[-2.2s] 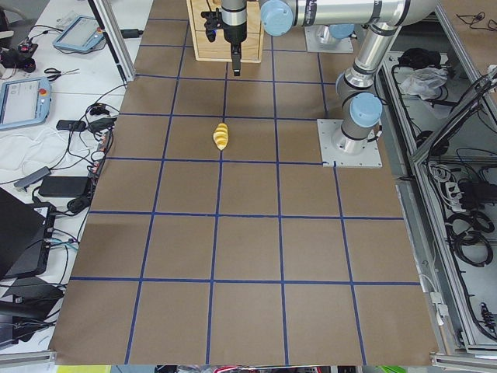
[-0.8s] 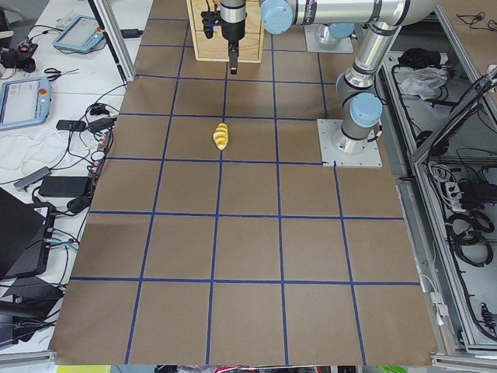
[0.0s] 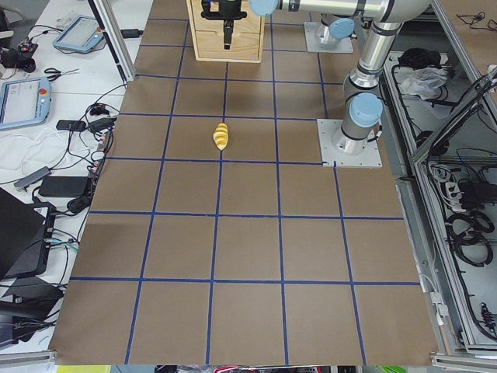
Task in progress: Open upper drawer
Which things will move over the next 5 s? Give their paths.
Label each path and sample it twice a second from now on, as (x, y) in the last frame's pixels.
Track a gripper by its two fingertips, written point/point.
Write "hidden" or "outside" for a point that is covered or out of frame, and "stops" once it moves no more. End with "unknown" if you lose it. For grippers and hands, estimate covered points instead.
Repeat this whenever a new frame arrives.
robot's left gripper: (227, 48)/(228, 32) (223, 37)/(221, 17) (227, 31)/(222, 11) (225, 29)/(220, 9) (225, 32)/(222, 13) (227, 32)/(223, 13) (227, 33)/(224, 15) (228, 33)/(224, 15) (228, 34)/(224, 15) (228, 35)/(224, 17) (227, 39)/(224, 21)

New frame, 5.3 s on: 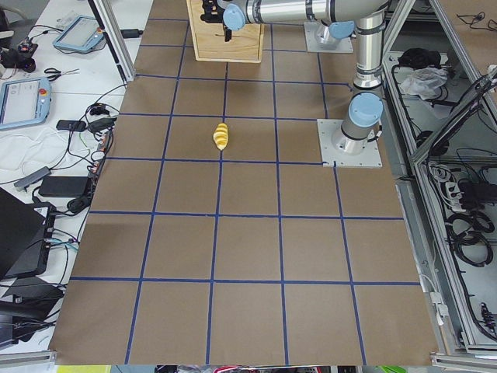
robot's left gripper: (228, 39)/(224, 22) (228, 42)/(224, 24) (229, 42)/(225, 25) (229, 46)/(225, 29) (227, 48)/(223, 31) (226, 50)/(222, 33) (226, 51)/(222, 34) (228, 53)/(223, 36) (230, 53)/(225, 36) (232, 53)/(227, 37) (231, 49)/(227, 32)

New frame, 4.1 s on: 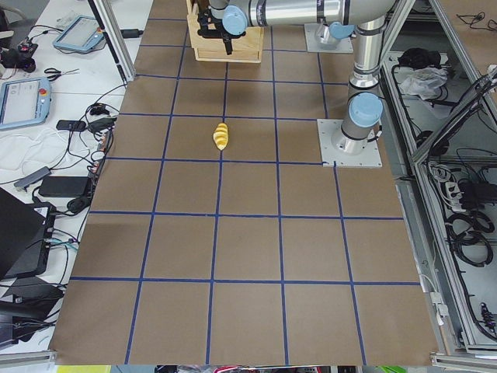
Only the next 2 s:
robot's left gripper: (230, 53)/(226, 36) (232, 53)/(228, 37) (230, 47)/(226, 31) (230, 51)/(227, 35) (230, 65)/(228, 48)

